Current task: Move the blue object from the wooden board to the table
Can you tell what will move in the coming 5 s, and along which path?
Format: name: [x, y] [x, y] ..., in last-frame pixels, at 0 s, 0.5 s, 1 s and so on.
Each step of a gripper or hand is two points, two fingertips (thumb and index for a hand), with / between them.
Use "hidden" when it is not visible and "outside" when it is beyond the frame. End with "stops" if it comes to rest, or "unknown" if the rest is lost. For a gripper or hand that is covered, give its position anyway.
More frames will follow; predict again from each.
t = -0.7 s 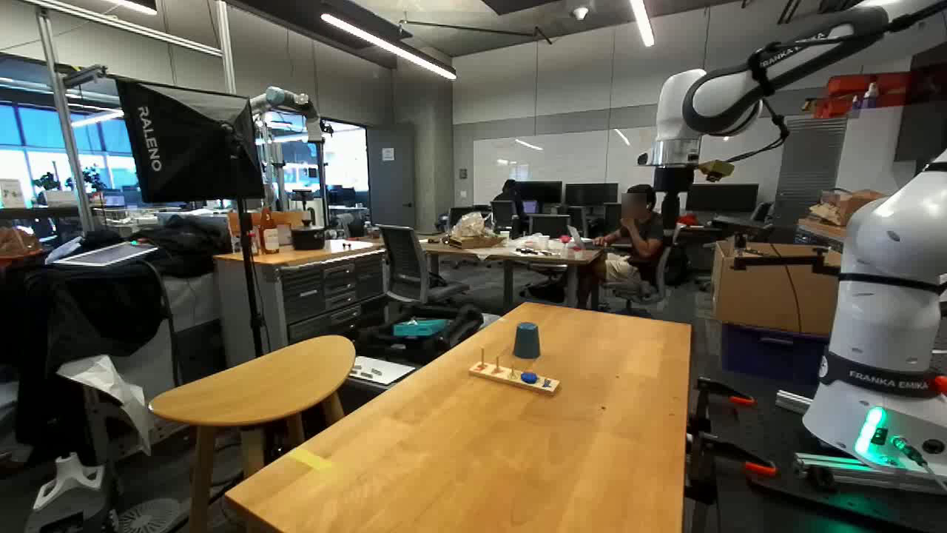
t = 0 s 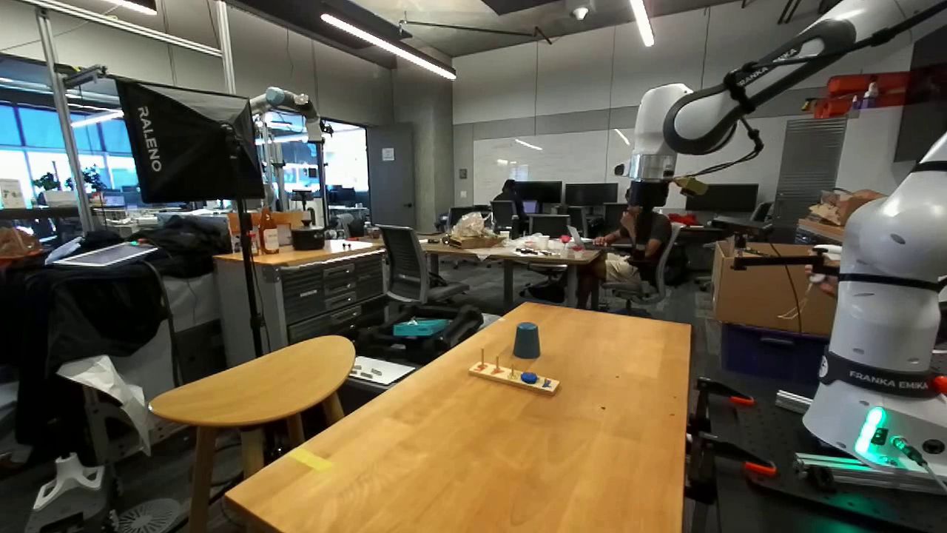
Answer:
small blue disc: [530, 378] [530, 378] [530, 378] [530, 378] [530, 378] [530, 378] [530, 378] [529, 377] [529, 376] [524, 368] [524, 355]
white VR controller: [827, 262] [798, 271] [769, 280] [771, 291] [772, 302] [769, 307] [771, 304] [775, 301] [778, 299] [788, 289] [792, 296]
human hand: [827, 261]/[814, 269] [797, 268]/[784, 277] [767, 275]/[753, 284] [768, 288]/[754, 297] [770, 302]/[756, 309] [768, 307]/[753, 314] [769, 303]/[755, 312] [771, 300]/[758, 309] [774, 297]/[761, 306] [784, 288]/[771, 296] [789, 296]/[775, 304]
gripper: [638, 250]/[639, 259] [585, 288]/[583, 302] [544, 320]/[539, 334] [524, 338]/[519, 354] [528, 348]/[523, 364] [536, 362]/[530, 380] [534, 363]/[526, 381] [531, 363]/[522, 378] [529, 371]/[524, 379] [526, 367]/[521, 374] [525, 348]/[519, 355]

